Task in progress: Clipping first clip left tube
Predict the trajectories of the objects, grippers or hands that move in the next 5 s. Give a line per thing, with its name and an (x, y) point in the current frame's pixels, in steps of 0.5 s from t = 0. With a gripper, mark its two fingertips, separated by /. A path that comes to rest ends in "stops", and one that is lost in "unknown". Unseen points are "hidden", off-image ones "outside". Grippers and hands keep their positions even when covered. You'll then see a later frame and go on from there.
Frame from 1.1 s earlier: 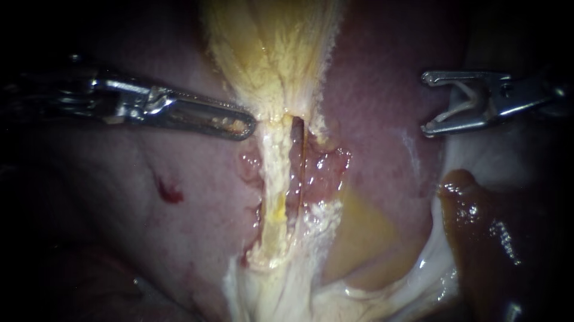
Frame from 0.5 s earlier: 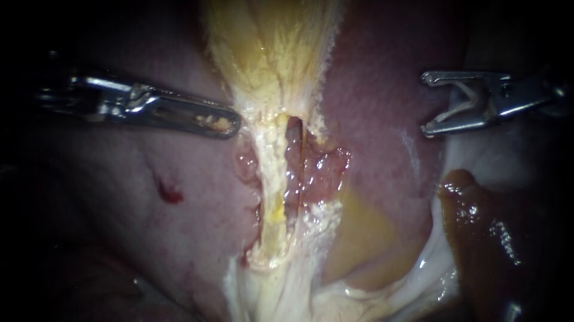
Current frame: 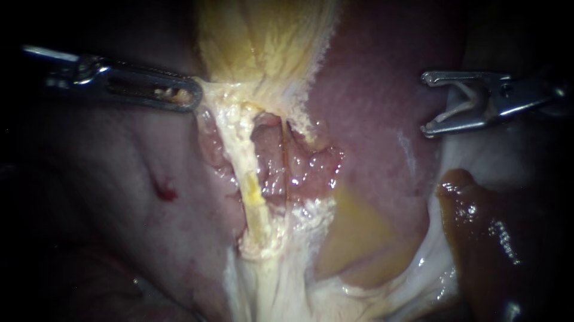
white surgical clip: (455, 103) (436, 121) (411, 145) (361, 191) (319, 208) (300, 215) (296, 213) (295, 209) (286, 213) (269, 228) (253, 237)
left gripper: (201, 92)/(199, 98) (200, 93)/(199, 99) (200, 94)/(199, 100) (202, 96)/(200, 102) (204, 97)/(203, 103) (206, 98)/(204, 104) (206, 98)/(205, 105) (206, 98)/(205, 105) (207, 98)/(205, 105) (209, 98)/(208, 105) (214, 99)/(213, 105)
right gripper: (423, 77)/(423, 131) (404, 96)/(405, 152) (378, 120)/(380, 178) (326, 165)/(329, 224) (285, 184)/(289, 241) (267, 192)/(270, 249) (265, 191)/(268, 245) (266, 189)/(268, 239) (258, 194)/(257, 244) (239, 207)/(240, 260) (215, 215)/(223, 267)

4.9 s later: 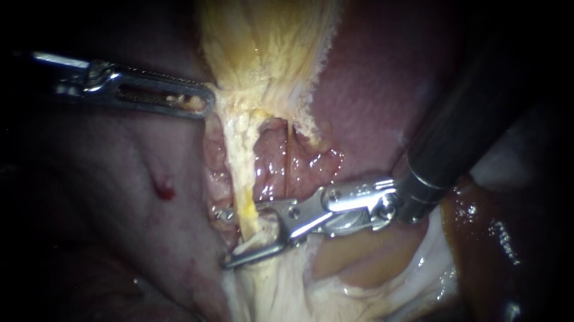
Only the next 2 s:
white surgical clip: (253, 234) (253, 246) (252, 257) (249, 263) (242, 262)
pale cystic duct: (243, 185) (242, 192) (242, 198) stops
right gripper: (215, 213)/(223, 265) (215, 225)/(223, 277) (215, 236)/(222, 290) (212, 246)/(218, 289) (206, 253)/(211, 270)

